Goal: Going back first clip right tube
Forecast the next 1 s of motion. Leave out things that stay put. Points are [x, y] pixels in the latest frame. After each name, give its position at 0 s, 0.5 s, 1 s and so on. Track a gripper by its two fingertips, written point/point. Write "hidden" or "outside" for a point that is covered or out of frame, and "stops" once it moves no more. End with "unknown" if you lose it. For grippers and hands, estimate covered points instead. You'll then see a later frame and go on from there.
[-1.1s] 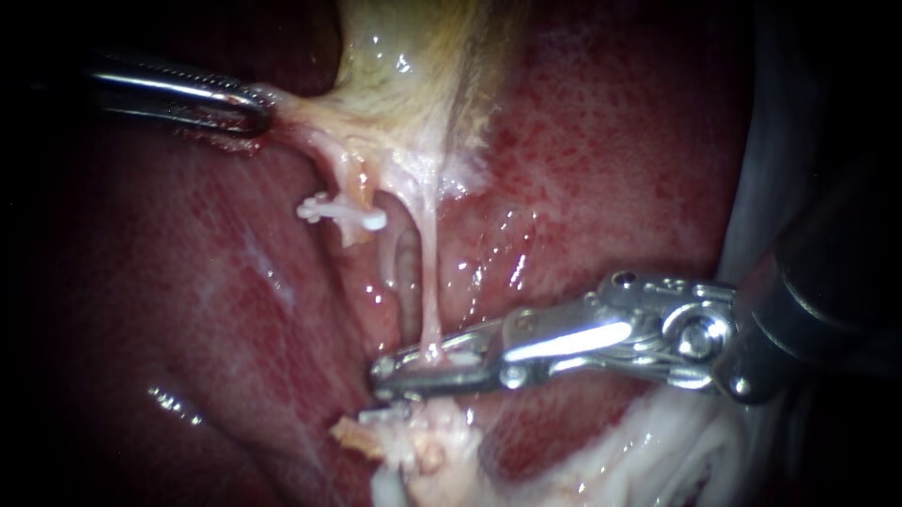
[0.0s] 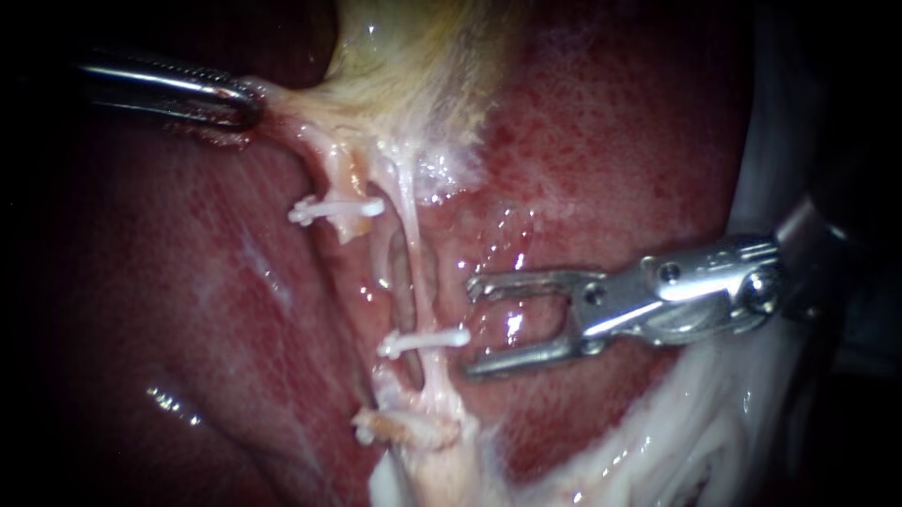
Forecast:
white surgical clip: [424, 341] [430, 341] [444, 342]
gallbladder with attached tubes: [402, 96] [410, 97] [430, 101]
left gripper: [264, 94]/[257, 118] [280, 107]/[273, 130] [323, 139]/[313, 161]
right gripper: [469, 287]/[467, 370] [537, 250]/[534, 340] [558, 242]/[558, 335]

